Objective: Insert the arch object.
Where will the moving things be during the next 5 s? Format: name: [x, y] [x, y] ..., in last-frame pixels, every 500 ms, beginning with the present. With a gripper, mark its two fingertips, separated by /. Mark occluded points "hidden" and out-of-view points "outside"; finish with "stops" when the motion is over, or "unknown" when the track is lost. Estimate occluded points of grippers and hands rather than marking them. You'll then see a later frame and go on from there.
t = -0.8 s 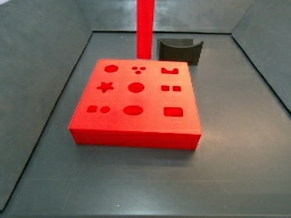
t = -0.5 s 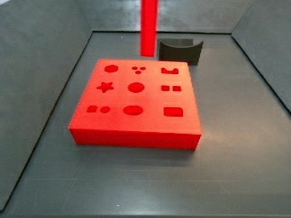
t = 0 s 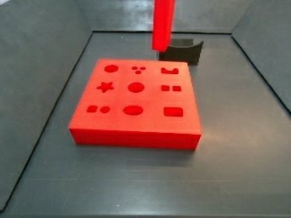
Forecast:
red arch peg: [164, 14] [170, 17] [177, 26] [185, 32] [191, 33] [194, 29] [188, 27] [182, 32] [179, 34] [176, 36] [175, 38]
gripper: outside outside [189, 11]/[175, 4] [192, 17]/[184, 10] [195, 20]/[194, 12] [198, 10]/[196, 5] [190, 11]/[190, 6] [186, 12]/[186, 7] [185, 16]/[183, 10] [179, 21]/[177, 15] [179, 22]/[177, 16]

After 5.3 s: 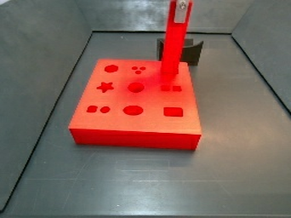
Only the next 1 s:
red arch peg: [175, 39] [173, 44] [170, 61]
gripper: [179, 23]/[177, 17] [177, 30]/[176, 23] [173, 49]/[173, 41]

